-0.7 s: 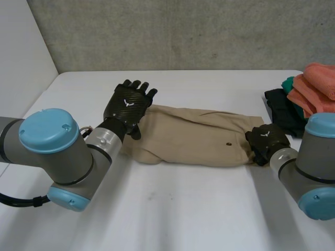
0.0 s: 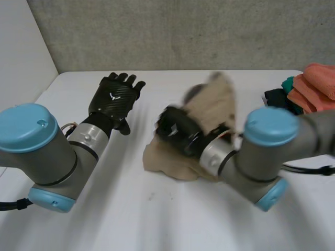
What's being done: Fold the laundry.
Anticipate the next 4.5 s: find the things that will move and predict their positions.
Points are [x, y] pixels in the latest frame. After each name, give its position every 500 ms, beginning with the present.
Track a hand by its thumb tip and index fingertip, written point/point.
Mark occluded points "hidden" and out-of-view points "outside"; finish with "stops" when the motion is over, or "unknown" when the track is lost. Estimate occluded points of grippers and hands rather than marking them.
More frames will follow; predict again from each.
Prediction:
khaki shorts: [195, 137] [188, 143] [183, 148] [183, 148] [183, 148] [182, 134] [181, 116] [264, 6] [323, 68] [326, 74]
left robot hand: [127, 133]/[144, 83] [146, 143]/[161, 95] [160, 159]/[173, 115] [161, 144]/[184, 100] [168, 147]/[208, 97] [164, 143]/[207, 90] [157, 136]/[198, 82] [152, 127]/[192, 67] [154, 130]/[194, 71] [155, 129]/[196, 69]
right robot hand: [165, 142]/[157, 129] [187, 143]/[177, 115] [204, 151]/[193, 116] [214, 136]/[199, 94] [200, 168]/[182, 123] [194, 153]/[179, 115] [192, 122]/[181, 94] outside outside outside

